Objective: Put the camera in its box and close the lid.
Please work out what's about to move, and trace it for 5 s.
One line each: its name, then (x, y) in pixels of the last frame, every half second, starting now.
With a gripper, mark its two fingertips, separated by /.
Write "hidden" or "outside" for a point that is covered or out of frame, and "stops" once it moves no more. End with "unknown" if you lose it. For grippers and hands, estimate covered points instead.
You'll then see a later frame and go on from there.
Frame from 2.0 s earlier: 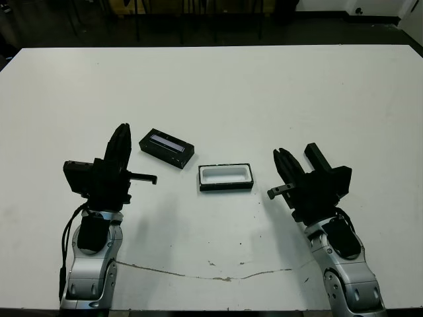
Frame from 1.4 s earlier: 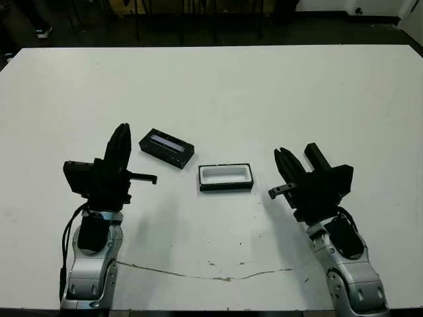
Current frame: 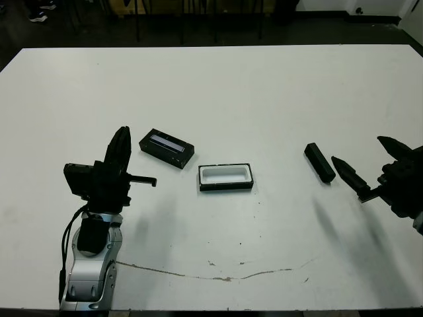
small black camera: (320, 162) (320, 162) (320, 162) (320, 162) (320, 163) (319, 163) (314, 160) (314, 143) (297, 117) (254, 121) (239, 119)
right gripper: (332, 157)/(377, 137) (318, 160)/(365, 140) (308, 164)/(355, 145) (304, 168)/(345, 151) (302, 170)/(336, 157) (311, 166)/(326, 160) (314, 170)/(323, 160) (313, 153)/(326, 144) (298, 130)/(312, 121) (262, 136)/(272, 124) (249, 134)/(258, 122)

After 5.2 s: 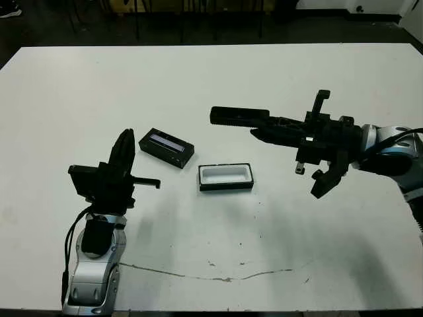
small black camera: (240, 117) (237, 151) (239, 164) (239, 170) (240, 171) (241, 169) (235, 168) (229, 171) (224, 171) stops
left gripper: (127, 129)/(132, 129) (130, 129)/(135, 129) (130, 131)/(135, 130) (131, 133)/(136, 133) (132, 135)/(137, 134) (135, 135)/(140, 135) (135, 136)/(141, 135) (135, 138)/(141, 137) stops
right gripper: (251, 131)/(259, 119) (250, 161)/(254, 149) (251, 174)/(254, 162) (251, 179)/(254, 167) (252, 181)/(254, 169) (254, 177)/(256, 166) (248, 176)/(250, 164) (241, 178)/(243, 166) (236, 177)/(238, 166) (238, 170)/(237, 164) (243, 155)/(245, 140)

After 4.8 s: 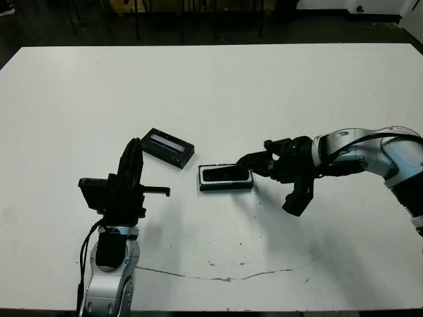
black box lid: (167, 149) (167, 149) (167, 149) (167, 149) (167, 149) (167, 149) (167, 149) (167, 149) (154, 158) (142, 166) (131, 168)
left gripper: (133, 139)/(139, 138) (133, 138)/(138, 138) (132, 132)/(138, 131) (134, 102)/(139, 101) (135, 71)/(141, 71) (149, 88)/(154, 88) (162, 123)/(166, 124) (161, 138)/(166, 140) (152, 152)/(156, 154) (146, 167)/(151, 169) (144, 192)/(149, 193)
right gripper: (239, 166)/(237, 162) (249, 139)/(257, 107) (262, 117)/(276, 67) (281, 121)/(292, 89) (300, 125)/(308, 110) (311, 133)/(318, 130) (309, 141)/(315, 137) stops

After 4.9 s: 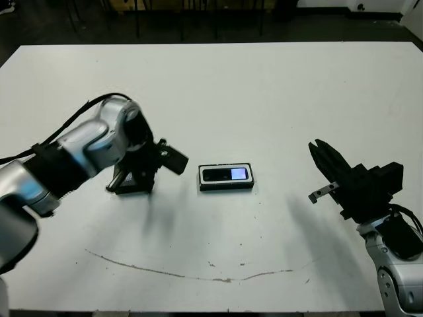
left gripper: (145, 190)/(150, 191) (142, 203)/(146, 201) (177, 169)/(176, 175) (121, 135)/(134, 140) (105, 137)/(132, 139) (97, 147)/(140, 146) (101, 156)/(147, 153) (109, 166)/(148, 162) (114, 174)/(147, 169) (117, 178)/(147, 173) (117, 178)/(144, 174)
right gripper: (309, 143)/(316, 139) (310, 146)/(317, 143) (304, 149)/(311, 145) (300, 150)/(307, 147) (295, 153)/(302, 149) (290, 155)/(296, 152) (289, 157)/(295, 154) (288, 159)/(294, 156) (288, 161)/(293, 158) (288, 162)/(293, 158) (288, 164)/(293, 161)

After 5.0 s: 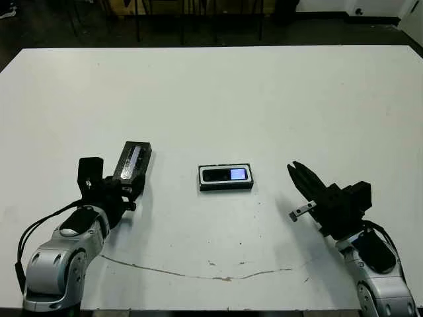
black box lid: (132, 166) (127, 147) (172, 105) (198, 132) (205, 156) (209, 164) (213, 170) (217, 174) (217, 169) (218, 152) (216, 147)
left gripper: (117, 178)/(144, 174) (104, 158)/(139, 160) (146, 102)/(171, 126) (175, 120)/(188, 148) (185, 142)/(195, 167) (189, 150)/(198, 175) (194, 156)/(200, 181) (198, 160)/(203, 186) (197, 157)/(203, 184) (196, 147)/(203, 171) (194, 143)/(201, 166)
right gripper: (288, 164)/(293, 161) (288, 166)/(294, 163) (295, 157)/(301, 154) (302, 152)/(308, 149) (303, 151)/(309, 147) (303, 151)/(309, 148) (303, 152)/(309, 149) (303, 153)/(309, 151) (303, 156)/(309, 153) stops

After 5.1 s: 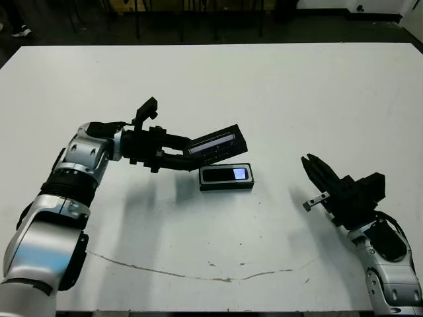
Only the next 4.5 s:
black box lid: (215, 146) (221, 157) (223, 163) (223, 172) (227, 172) (229, 174) (232, 175) (232, 176) (228, 176) (226, 176)
left gripper: (194, 142)/(201, 164) (201, 152)/(206, 174) (202, 156)/(208, 178) (203, 158)/(209, 183) (207, 162)/(215, 188) (210, 163)/(217, 192) (215, 162)/(217, 192) (214, 162)/(216, 192) (208, 162)/(208, 202) (171, 159)/(175, 203)

